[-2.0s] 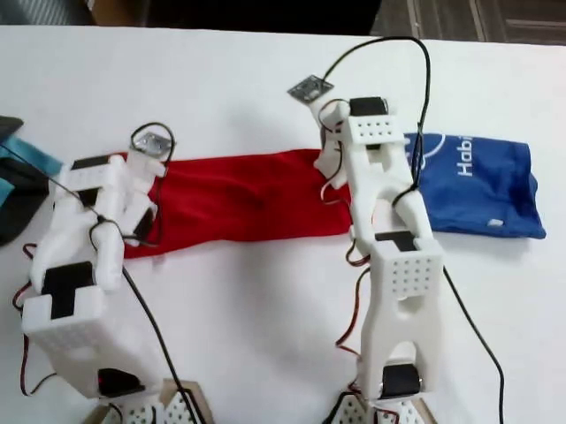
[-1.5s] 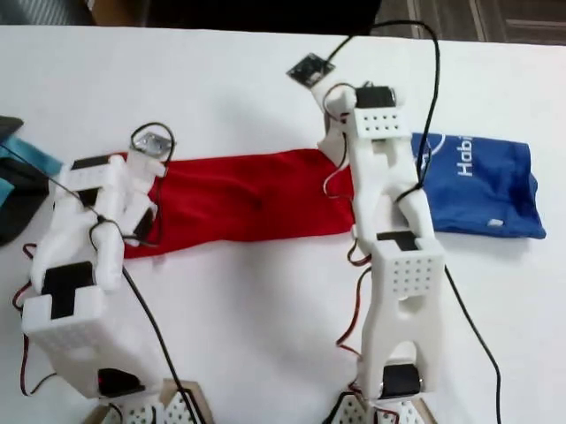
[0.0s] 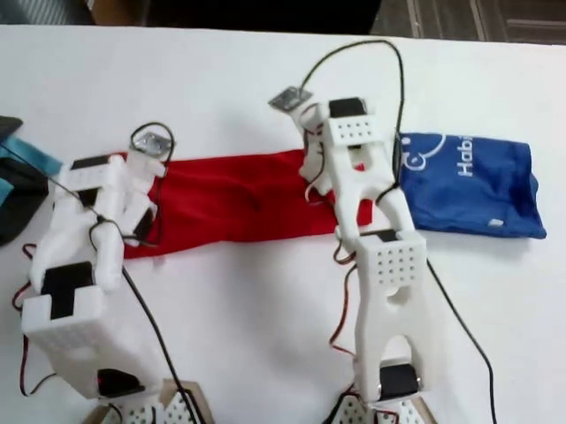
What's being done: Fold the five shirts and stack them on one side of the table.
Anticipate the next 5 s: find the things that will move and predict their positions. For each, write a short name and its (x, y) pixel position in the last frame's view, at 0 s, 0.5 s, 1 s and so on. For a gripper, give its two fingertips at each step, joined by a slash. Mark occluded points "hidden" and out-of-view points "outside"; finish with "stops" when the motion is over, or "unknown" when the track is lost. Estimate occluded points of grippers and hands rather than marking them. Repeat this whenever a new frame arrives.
red shirt: (235, 199) (236, 197) (236, 197) (237, 196) (240, 196) (238, 196) (235, 197) (234, 197) (225, 195) (210, 193) (243, 193)
left gripper: (137, 212)/(132, 208) (137, 212)/(132, 208) (137, 212)/(132, 208) (137, 212)/(132, 208) (137, 212)/(132, 208) (135, 206)/(127, 202) (123, 200)/(106, 195) (109, 197)/(89, 194) (97, 190)/(86, 188) (85, 167)/(79, 166) (193, 157)/(188, 154)
right gripper: (329, 190)/(338, 183) (332, 180)/(339, 175) (337, 185)/(344, 180) (348, 189)/(355, 183) (360, 190)/(367, 184) (357, 183)/(374, 170) (349, 177)/(376, 156) (349, 177)/(376, 156) (352, 177)/(379, 156) (378, 196)/(406, 176) (422, 247)/(452, 237)

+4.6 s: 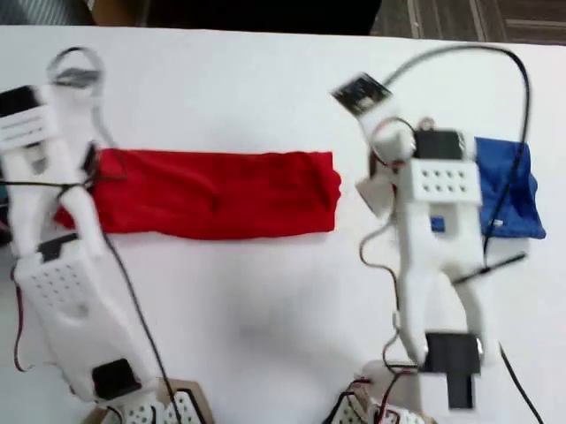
red shirt: (205, 193) (252, 193) (277, 193) (278, 194) (277, 194) (277, 194) (277, 194) (276, 196) (275, 197) stops
left gripper: (83, 160)/(77, 159) (221, 156)/(216, 153) (306, 178)/(301, 174) (318, 186)/(310, 180) (295, 171)/(275, 158) (199, 170)/(180, 165) (104, 168)/(84, 171) (87, 171)/(67, 176) (89, 175)/(69, 180) (91, 179)/(71, 184) (91, 180)/(72, 185)
right gripper: (386, 203)/(416, 183) (431, 258)/(462, 250) (424, 291)/(455, 288) (424, 291)/(455, 288) (413, 283)/(444, 278) (357, 238)/(385, 226) (300, 193)/(327, 174) (286, 190)/(311, 168) (282, 198)/(306, 174) (278, 206)/(302, 180) (281, 230)/(297, 211)

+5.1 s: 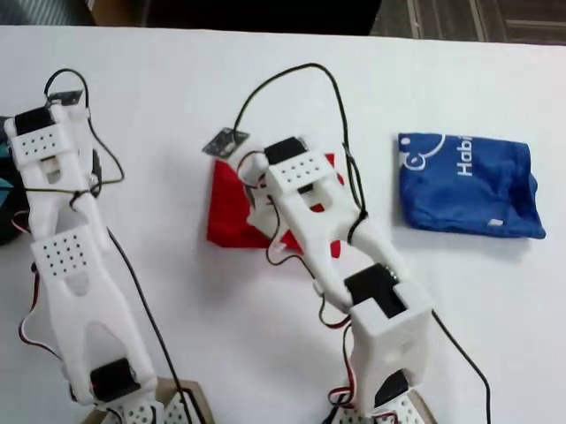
red shirt: (274, 201) (276, 201) (280, 197) (283, 195) (282, 193) (277, 192) (273, 192) stops
left gripper: (91, 180)/(72, 185) (91, 180)/(72, 185) (91, 180)/(72, 185) (91, 180)/(72, 185) (91, 180)/(72, 185) (93, 180)/(73, 184) (154, 169)/(132, 167) (203, 161)/(180, 155) (216, 160)/(194, 152) (227, 159)/(207, 150) (223, 160)/(213, 156)
right gripper: (282, 235)/(296, 219) (307, 215)/(316, 207) (324, 178)/(343, 167) (312, 160)/(337, 145) (257, 177)/(279, 158) (233, 172)/(257, 149) (294, 157)/(319, 140) (335, 170)/(362, 156) (335, 199)/(365, 183) (334, 224)/(364, 207) (325, 233)/(352, 220)

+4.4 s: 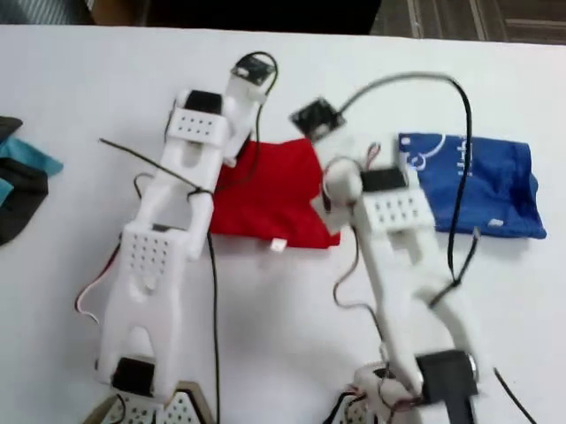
left gripper: (227, 159)/(206, 149) (223, 160)/(212, 155) (215, 159)/(209, 157) (210, 146)/(193, 142) (204, 150)/(178, 143) (205, 184)/(177, 173) (218, 223)/(194, 209) (207, 207)/(181, 196) (195, 191)/(168, 183) (183, 175)/(155, 170) (170, 175)/(141, 171)
right gripper: (336, 223)/(367, 205) (327, 231)/(354, 218) (327, 238)/(352, 228) (331, 214)/(359, 203) (333, 186)/(362, 175) (335, 166)/(363, 156) (340, 167)/(368, 158) (337, 171)/(366, 164) (334, 175)/(364, 169) (332, 179)/(362, 175) (316, 185)/(348, 181)

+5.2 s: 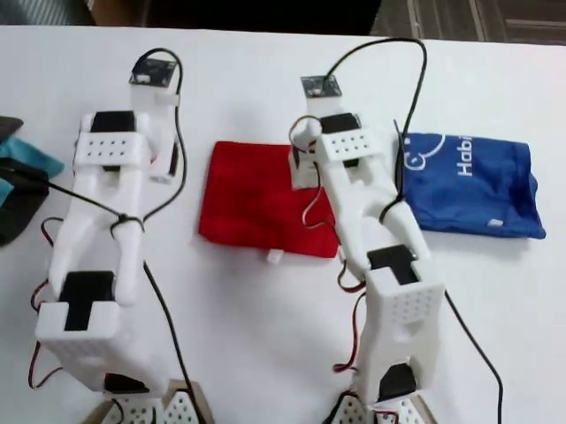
red shirt: (272, 198) (272, 198) (272, 198) (272, 199) (272, 201) (272, 202) (273, 203) (290, 198) (345, 180) (420, 169) (453, 172)
left gripper: (165, 175)/(136, 171) (165, 175)/(136, 171) (165, 175)/(136, 171) (165, 175)/(136, 171) (165, 175)/(136, 171) (164, 172)/(135, 168) (161, 167)/(132, 164) (157, 184)/(130, 181) (157, 192)/(131, 188) stops
right gripper: (310, 187)/(342, 184) (309, 192)/(341, 190) (310, 188)/(342, 185) (312, 192)/(340, 189) (313, 199)/(337, 195) (316, 203)/(333, 198) (319, 203)/(329, 201) (335, 187)/(342, 184) (388, 166)/(395, 162) (466, 158)/(473, 155) (507, 164)/(514, 162)

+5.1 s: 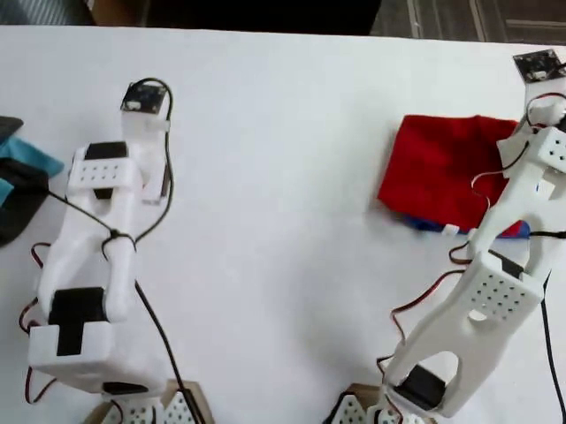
red shirt: (457, 173) (470, 175) (477, 175) (481, 177) (482, 178) (482, 178) (481, 178) (480, 178) (482, 178) (492, 178) (488, 178)
right gripper: (513, 165)/(520, 163) (522, 168)/(530, 166) (526, 166)/(540, 163) (487, 157)/(510, 151) (445, 166)/(472, 157) (421, 187)/(447, 175) (414, 197)/(437, 184) (419, 198)/(436, 188) (428, 201)/(439, 195) (448, 205)/(459, 199) (444, 186)/(473, 171)

